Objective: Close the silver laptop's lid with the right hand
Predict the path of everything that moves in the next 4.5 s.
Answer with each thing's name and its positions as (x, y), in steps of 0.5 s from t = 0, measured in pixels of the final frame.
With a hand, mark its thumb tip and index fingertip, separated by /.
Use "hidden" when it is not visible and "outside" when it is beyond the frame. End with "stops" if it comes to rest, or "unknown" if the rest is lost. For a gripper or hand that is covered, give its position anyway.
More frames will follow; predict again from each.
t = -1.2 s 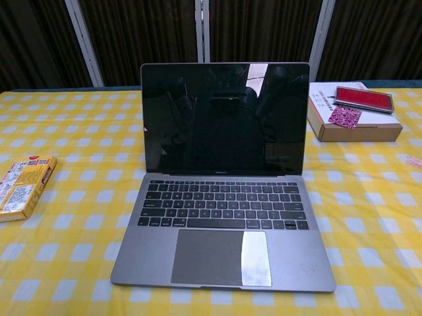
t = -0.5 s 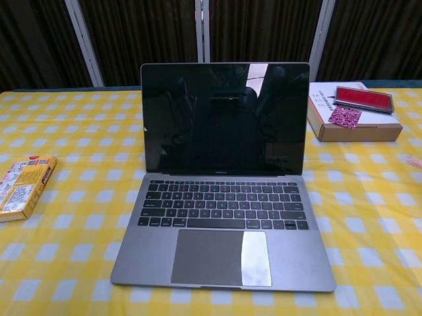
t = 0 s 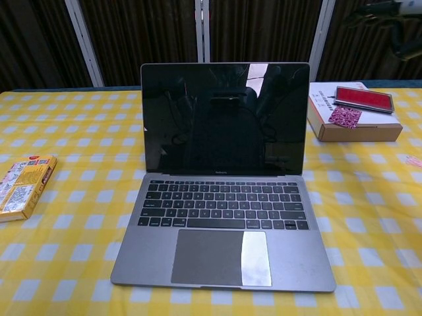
silver laptop: (224, 180) (224, 180) (224, 180) (221, 180) (218, 190) (219, 215) (219, 233) stops
right robot hand: (395, 28)/(344, 24) (295, 38)/(267, 37) (278, 48)/(251, 58) (273, 42)/(241, 60) (271, 54)/(230, 80) (275, 114)/(226, 141) (279, 184)/(229, 203) (282, 225)/(233, 238) (286, 239)/(236, 250) (323, 149)/(257, 113)

